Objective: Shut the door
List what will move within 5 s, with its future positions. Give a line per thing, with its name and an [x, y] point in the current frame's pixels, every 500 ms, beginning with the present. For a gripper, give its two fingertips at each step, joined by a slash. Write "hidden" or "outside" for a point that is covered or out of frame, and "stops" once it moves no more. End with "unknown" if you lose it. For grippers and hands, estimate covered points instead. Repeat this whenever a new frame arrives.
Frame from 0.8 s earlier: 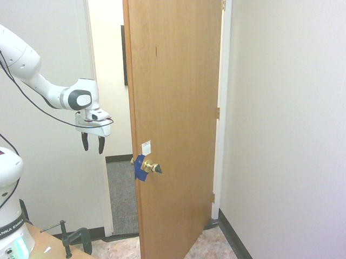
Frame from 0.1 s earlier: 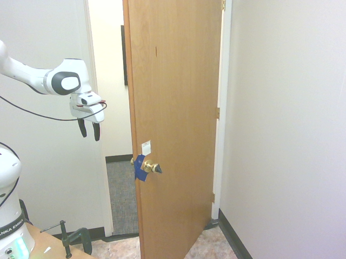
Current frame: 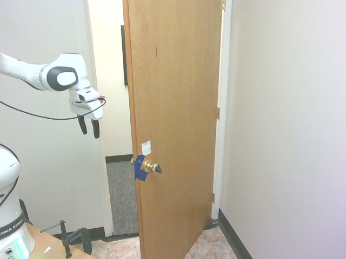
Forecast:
wooden door: [174, 122] [174, 122] [174, 122] [174, 122] [172, 122] [167, 121] [163, 119] [161, 118] [159, 117] [157, 115] [156, 113]
robot gripper: [85, 134]/[97, 138] [97, 132]/[104, 139] [116, 140]/[121, 150] [139, 149]/[145, 160] [148, 149]/[156, 160] [145, 142]/[155, 152] [138, 138]/[148, 147] [129, 136]/[140, 145] [120, 135]/[131, 142] [113, 131]/[125, 137] [109, 125]/[121, 129]

